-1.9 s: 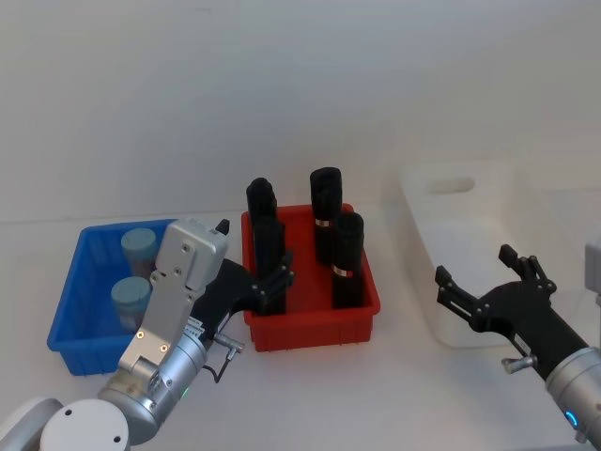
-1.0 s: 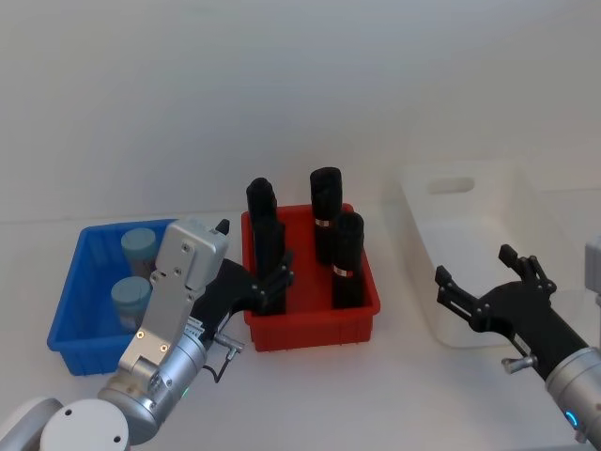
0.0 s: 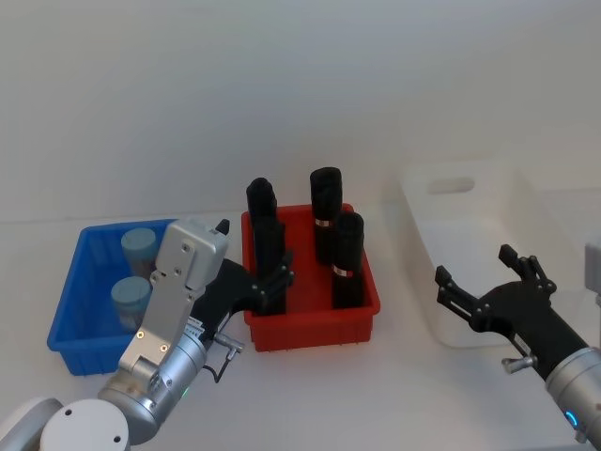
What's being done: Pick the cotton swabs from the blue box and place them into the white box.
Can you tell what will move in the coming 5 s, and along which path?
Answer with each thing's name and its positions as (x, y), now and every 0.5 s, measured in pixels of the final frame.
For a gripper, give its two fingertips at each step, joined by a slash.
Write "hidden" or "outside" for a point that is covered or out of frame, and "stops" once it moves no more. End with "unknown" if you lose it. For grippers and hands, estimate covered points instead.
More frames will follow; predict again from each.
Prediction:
cotton swab jar with blue lid: (134, 303) (134, 303) hidden hidden (135, 303) (136, 303) (136, 302) (136, 300) (144, 291) (165, 270) (185, 249)
robot's left gripper: (225, 228)/(286, 257) (205, 227)/(265, 253) (160, 235)/(218, 253) (117, 254)/(174, 265) (101, 270)/(157, 279) (99, 279)/(153, 287) (101, 285)/(153, 291) (114, 284)/(149, 289) (117, 270)/(152, 276) (134, 236)/(169, 246) (165, 210)/(199, 225)

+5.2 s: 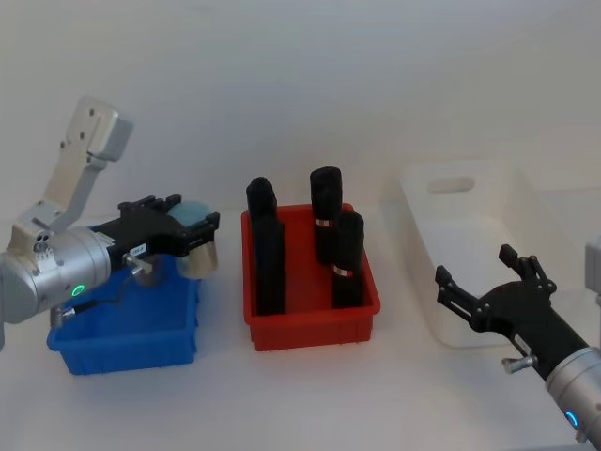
cotton swab jar with blue lid: (193, 241) (220, 239) (234, 239) stops
robot's left gripper: (180, 205)/(214, 221) (213, 202)/(245, 222) (224, 201)/(255, 222) (227, 202)/(259, 223) (228, 201)/(259, 223) (229, 202)/(259, 223) (229, 202)/(259, 223) (229, 202)/(259, 223) (229, 202)/(259, 223) (227, 201)/(261, 224) (220, 197)/(266, 229)
robot's right gripper: (440, 272)/(501, 251) (440, 272)/(501, 251) (432, 273)/(493, 249) (387, 276)/(443, 245) (310, 289)/(360, 248) (268, 289)/(316, 247) (244, 282)/(292, 240) (225, 275)/(273, 235) (215, 271)/(254, 240) (209, 269)/(240, 245) (211, 267)/(241, 243)

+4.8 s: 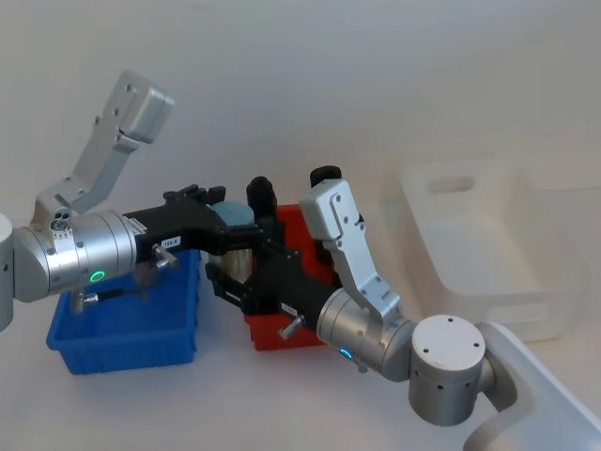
cotton swab jar with blue lid: (234, 241) (243, 236) (291, 214) (395, 187) (464, 192) (488, 203) (478, 235) (471, 273) (482, 287) (494, 302) (494, 302)
robot's right gripper: (209, 268)/(239, 244) (220, 261)/(252, 238) (271, 234)/(306, 214) (370, 206)/(408, 192) (455, 208)/(494, 199) (462, 219)/(498, 211) (453, 231)/(487, 224) (445, 239)/(492, 228) (446, 229)/(499, 218) (460, 204)/(517, 191) (462, 208)/(520, 195)

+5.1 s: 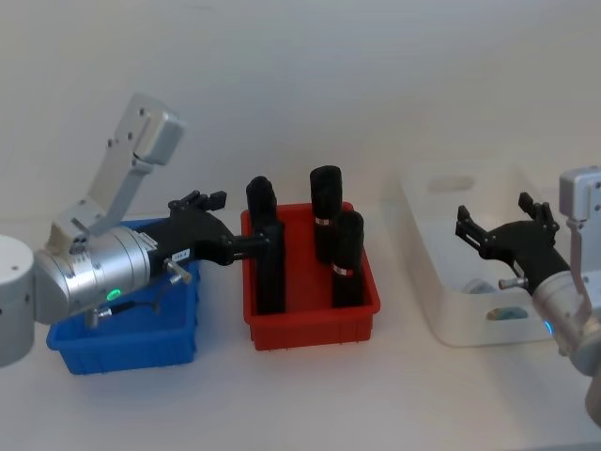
robot's left gripper: (222, 203)/(270, 235) (225, 212)/(278, 245) (226, 221)/(284, 252) (225, 228)/(286, 256) stops
robot's right gripper: (461, 213)/(519, 199) (454, 238)/(514, 221) (444, 264)/(504, 243) (440, 273)/(500, 251) (440, 272)/(501, 250) (426, 271)/(484, 247) (388, 266)/(440, 238) (351, 259)/(397, 229) (328, 254)/(370, 222) (316, 253)/(356, 222) (309, 255)/(336, 233)

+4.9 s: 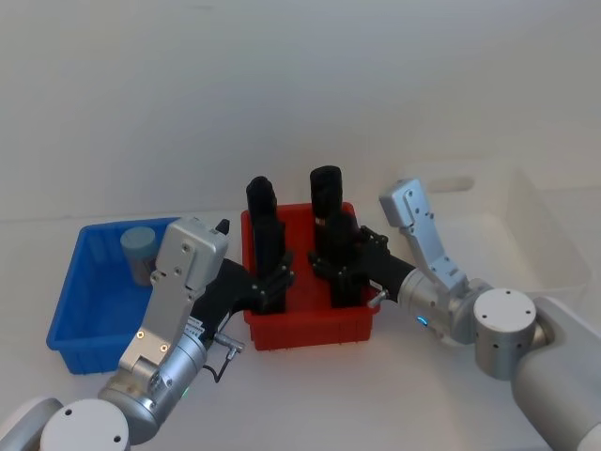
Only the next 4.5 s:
cotton swab jar with blue lid: (494, 302) (494, 302) hidden (494, 302) (494, 302) (494, 302) (494, 302) (506, 298) (520, 295) (522, 295)
black roll of trash bags: (344, 261) (339, 259) (353, 219) (396, 177) (457, 176) (500, 183) (498, 200) (479, 252) (466, 284) (466, 285)
robot's right gripper: (309, 255)/(340, 231) (313, 244)/(331, 230) (331, 199)/(349, 189) (379, 154)/(398, 146) (450, 142)/(472, 136) (485, 156)/(508, 151) (486, 175)/(508, 169) (461, 191)/(497, 181) (448, 195)/(503, 179) (450, 193)/(505, 177)

